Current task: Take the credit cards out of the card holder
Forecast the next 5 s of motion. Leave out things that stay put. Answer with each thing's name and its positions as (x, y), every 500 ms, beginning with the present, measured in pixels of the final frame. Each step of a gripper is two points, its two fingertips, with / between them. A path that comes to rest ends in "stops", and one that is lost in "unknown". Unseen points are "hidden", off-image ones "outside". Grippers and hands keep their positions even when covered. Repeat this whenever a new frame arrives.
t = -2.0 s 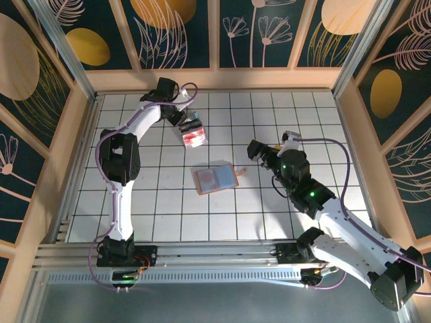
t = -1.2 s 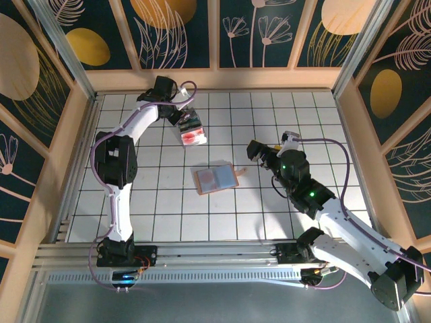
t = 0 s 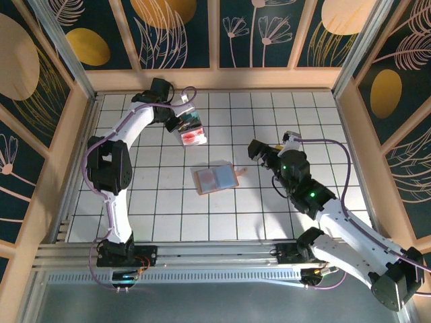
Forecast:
robot's left gripper: (182, 123)/(182, 123) (184, 120)/(184, 120) (184, 121)/(186, 123) (177, 107)/(184, 114) (145, 112)/(170, 117) (130, 154)/(151, 145) (148, 177)/(169, 168) (147, 179)/(166, 167) (147, 179)/(165, 167) (145, 177)/(165, 165) (149, 169)/(171, 159)
robot's right gripper: (253, 141)/(275, 145) (253, 141)/(275, 145) (254, 141)/(276, 145) (249, 143)/(271, 146) (224, 159)/(244, 156) (208, 181)/(223, 175) (204, 183)/(214, 179) (200, 183)/(212, 178) (202, 184)/(213, 179) (206, 182)/(212, 179) (209, 175)/(215, 172)

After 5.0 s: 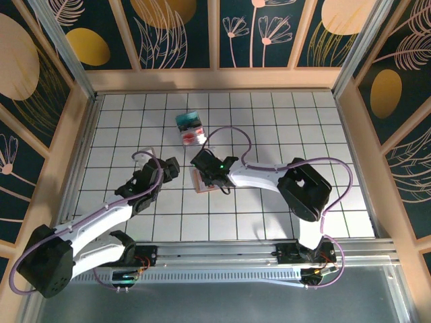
robot's left gripper: (149, 169)/(171, 159) (161, 166)/(184, 161) (184, 171)/(208, 172) (193, 169)/(216, 172) (198, 166)/(221, 168) (175, 169)/(198, 165) (173, 180)/(196, 175) stops
robot's right gripper: (209, 175)/(215, 172) (218, 176)/(225, 173) (226, 175)/(234, 173) (238, 165)/(247, 165) (248, 154)/(261, 156) (238, 155)/(248, 156) (209, 172)/(216, 172) (206, 175)/(211, 175) (207, 178)/(212, 177) stops

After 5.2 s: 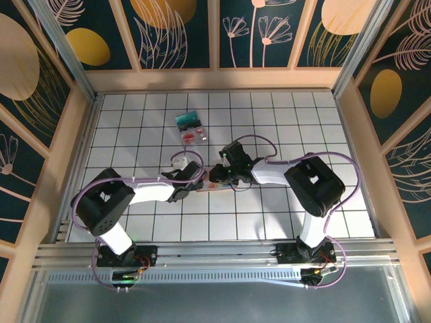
white card with red circles: (210, 178) (210, 178) (210, 178) (211, 177) (212, 175) (217, 170) (224, 161) (229, 151) (230, 141) (227, 139) (224, 140)
robot's left gripper: (173, 181)/(196, 176) (174, 180)/(196, 176) (174, 180)/(197, 176) (174, 180)/(196, 176) (174, 180)/(196, 176) (174, 180)/(196, 176) (174, 179)/(197, 175) (181, 149)/(202, 144) (211, 143)/(223, 145) (219, 140)/(223, 141) (222, 139)/(222, 139)
robot's right gripper: (209, 178)/(213, 179) (209, 176)/(212, 177) (207, 176)/(210, 177) (210, 175)/(212, 176) (212, 174)/(213, 174) (218, 173)/(218, 173) (226, 166)/(226, 166) (234, 153)/(234, 153) (233, 143)/(234, 143) (230, 143)/(230, 143) (228, 143)/(228, 143)

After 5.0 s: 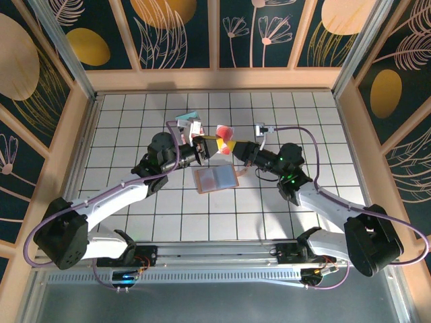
clear acrylic card stand: (191, 129) (191, 129) (191, 129) (191, 129) (191, 129) (191, 129) (191, 129) (191, 131) (190, 137) stops
black card: (190, 125) hidden hidden (190, 125) hidden hidden hidden (190, 127) (188, 133) stops
red and white card: (193, 136) (193, 136) (193, 136) (193, 136) (193, 136) (193, 136) (193, 136) (193, 138) (192, 145) (189, 145) (188, 145)
white card with red circles: (224, 140) (211, 129) (201, 122) (192, 116) (192, 127) (192, 129) (193, 132) (193, 136) (191, 142) (189, 143) (187, 143)
robot's left gripper: (222, 139)/(222, 139) (213, 134)/(213, 134) (193, 118)/(193, 118) (190, 119)/(190, 119) (191, 127)/(191, 127) (193, 128)/(193, 128) (194, 132)/(194, 132) (193, 136)/(193, 136) (189, 143)/(191, 147) (184, 142)/(186, 148) (183, 130)/(188, 139)
robot's right gripper: (228, 143)/(228, 143) (231, 143)/(238, 142) (241, 142)/(258, 143) (247, 142)/(267, 146) (248, 141)/(269, 146) (248, 141)/(268, 145) (248, 141)/(268, 145) (248, 141)/(268, 146) (248, 140)/(268, 145) (246, 141)/(267, 146) (239, 147)/(259, 149)

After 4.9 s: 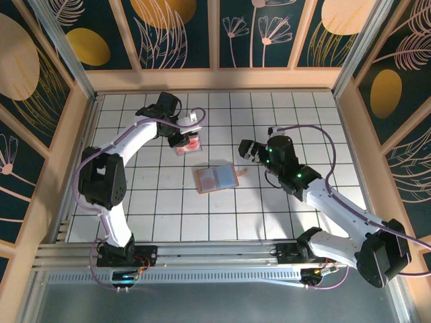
robot's left gripper: (185, 134)/(188, 140) (159, 122)/(181, 134) (131, 159)/(153, 150) (129, 167)/(148, 155) (130, 168)/(149, 155) (130, 168)/(149, 155) (129, 164)/(149, 152) (139, 159)/(160, 150) (171, 167)/(194, 166) (183, 165)/(205, 165) (183, 166)/(206, 166)
robot's right gripper: (243, 144)/(263, 147) (220, 163)/(233, 160) (204, 181)/(212, 177) (200, 184)/(210, 178) (201, 186)/(212, 180) (203, 184)/(209, 181) (203, 181)/(205, 180) (208, 174)/(210, 173) (212, 171)/(215, 171) (211, 171)/(214, 170) (215, 164)/(221, 164)

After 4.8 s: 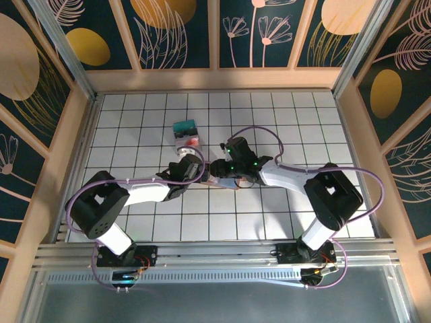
pink card holder with clear sleeves: (222, 175) (223, 175) (224, 175) (224, 175) (224, 175) (223, 176) (223, 178) (224, 179) (228, 177) (233, 175) (235, 174)
robot's left gripper: (183, 165)/(205, 165) (191, 163)/(214, 164) (208, 166)/(230, 167) (168, 160)/(188, 149) (146, 167)/(166, 154) (147, 169)/(167, 156) (147, 169)/(167, 156) (149, 167)/(169, 155) (148, 165)/(169, 153) (146, 164)/(167, 152) (144, 162)/(165, 150)
robot's right gripper: (211, 169)/(217, 168) (224, 159)/(231, 159) (241, 152)/(248, 153) (223, 162)/(230, 162) (205, 171)/(218, 169) (206, 173)/(219, 171) (208, 176)/(216, 174) (208, 183)/(215, 180) (212, 177)/(221, 174) (221, 175)/(230, 172) (226, 170)/(236, 167)

